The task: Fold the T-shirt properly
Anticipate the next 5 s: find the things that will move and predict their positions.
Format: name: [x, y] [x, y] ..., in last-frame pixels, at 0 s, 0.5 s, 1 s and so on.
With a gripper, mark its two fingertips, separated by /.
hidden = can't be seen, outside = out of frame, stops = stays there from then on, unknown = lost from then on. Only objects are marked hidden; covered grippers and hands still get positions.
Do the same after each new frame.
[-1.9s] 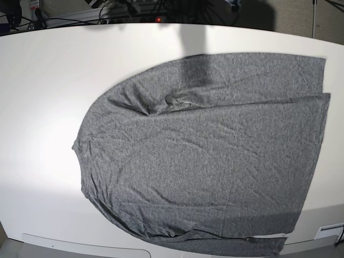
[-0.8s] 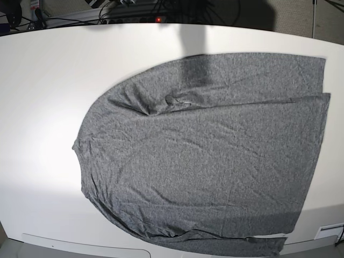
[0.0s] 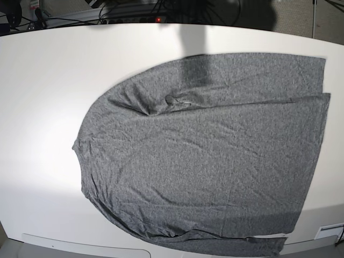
grey long-sleeved T-shirt: [205, 154] [205, 154] [205, 154] [205, 155] [205, 155] [204, 156] [204, 155] [204, 154] [204, 155] [204, 155] [203, 162]
robot's left gripper: outside [290, 32]/[284, 21] [298, 55]/[294, 41] [298, 63]/[294, 50] [293, 64]/[290, 53] [291, 51]/[291, 50] [287, 46]/[287, 46] [283, 45]/[283, 45] [283, 46]/[283, 45] [282, 52]/[282, 52] [302, 100]/[302, 99]
robot's right gripper: outside [110, 1]/[106, 8] [114, 17]/[103, 32] [117, 22]/[106, 37] [118, 22]/[107, 37] [122, 37]/[112, 54] [133, 47]/[128, 62] [140, 68]/[137, 83] [138, 76]/[138, 77] [124, 79]/[124, 80] [126, 101]/[126, 102]

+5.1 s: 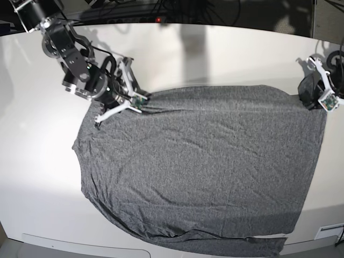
grey long-sleeved T-shirt: [203, 164] [204, 172] stops
robot's left gripper: [306, 104]/[305, 104] [314, 128]/[314, 128] [317, 131]/[311, 124] [323, 118]/[317, 111] [304, 97]/[300, 88] [318, 98]/[314, 88] [300, 78]/[297, 69] [310, 90]/[307, 81] [302, 88]/[302, 87] stops
robot's right gripper: [132, 104]/[131, 105] [141, 136]/[141, 137] [141, 133]/[136, 141] [139, 141]/[132, 153] [138, 141]/[131, 153] [140, 139]/[132, 151] [139, 138]/[131, 150] [139, 138]/[131, 150] [126, 130]/[118, 142] [118, 112]/[111, 125] [111, 101]/[105, 113]

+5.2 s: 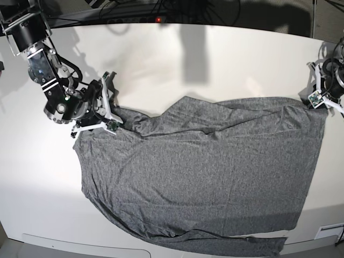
grey long-sleeved T-shirt: [203, 171] [203, 171] [203, 165] [203, 167] [204, 176] [205, 180] [205, 180] [205, 180] [205, 180] [207, 171] [210, 147]
robot's left gripper: [301, 88]/[301, 87] [301, 88]/[301, 87] [309, 79]/[309, 79] [318, 99]/[318, 99] [314, 132]/[313, 131] [307, 141]/[307, 141] [307, 144]/[300, 137] [307, 151]/[306, 151] [287, 140]/[287, 140] [293, 122]/[293, 122] [309, 88]/[309, 88]
robot's right gripper: [112, 101]/[105, 114] [115, 108]/[111, 116] [95, 109]/[95, 110] [93, 129]/[92, 130] [96, 151]/[95, 152] [99, 164]/[98, 164] [99, 166]/[89, 175] [95, 174]/[95, 174] [93, 155]/[93, 155] [102, 136]/[102, 136] [103, 96]/[103, 96]

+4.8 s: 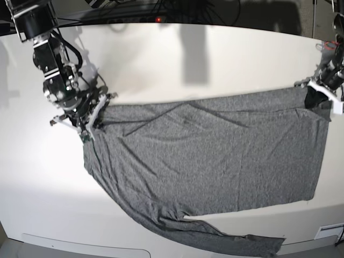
grey long-sleeved T-shirt: [211, 159] [210, 129] [206, 117] [203, 112] [200, 108] stops
robot's left gripper: [302, 102]/[302, 102] [312, 71]/[312, 71] [302, 58]/[302, 58] [315, 80]/[315, 80] [341, 142]/[334, 140] [317, 159]/[310, 158] [311, 164]/[304, 164] [309, 158]/[302, 157] [298, 151]/[297, 151] [299, 157]/[298, 157] [306, 157]/[306, 157]
robot's right gripper: [103, 113]/[103, 113] [103, 70]/[103, 70] [88, 49]/[88, 49] [77, 85]/[77, 86] [98, 116]/[85, 125] [95, 126]/[82, 134] [94, 126]/[81, 134] [93, 125]/[81, 133] [93, 124]/[80, 132] [95, 138]/[84, 144] [116, 174]/[105, 178]

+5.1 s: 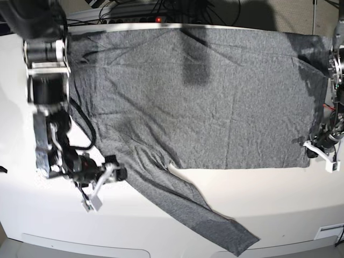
grey long-sleeved T-shirt: [198, 106] [198, 106] [198, 106] [198, 106] [198, 106] [198, 106] [197, 102] [194, 93] [191, 86] [188, 82] [188, 81]
robot's left gripper: [305, 157]/[304, 157] [304, 156]/[303, 156] [304, 156]/[303, 156] [304, 156]/[303, 156] [306, 158]/[305, 158] [310, 161]/[310, 161] [319, 144]/[318, 144] [336, 129]/[335, 129] [337, 99]/[336, 99] [326, 86]/[325, 86] outside/[336, 93]
robot's right gripper: [125, 182]/[111, 186] [136, 177]/[121, 184] [128, 171]/[113, 177] [125, 165]/[122, 166] [125, 175]/[124, 175] [127, 180]/[126, 181] [125, 172]/[125, 173] [97, 148]/[96, 148] [90, 113]/[89, 114] [91, 94]/[85, 97] [100, 126]/[82, 134]

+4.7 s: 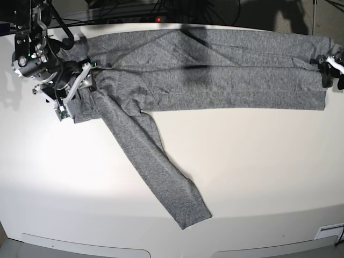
grey long-sleeved T-shirt: [188, 81] [188, 81] [188, 81] [188, 81] [188, 81] [188, 81] [188, 81] [190, 79] [192, 77] stops
robot's left gripper: [333, 89]/[320, 86] outside/[338, 99] [331, 95]/[319, 95] [326, 93]/[313, 93] stops
robot's right gripper: [97, 96]/[80, 105] [99, 151]/[82, 156] [142, 187]/[126, 190] [146, 176]/[131, 179] [143, 167]/[135, 169] [141, 169]/[140, 169] [158, 170]/[158, 170] [198, 141]/[197, 142] [221, 101]/[221, 102] [236, 72]/[236, 72] [248, 57]/[239, 75]

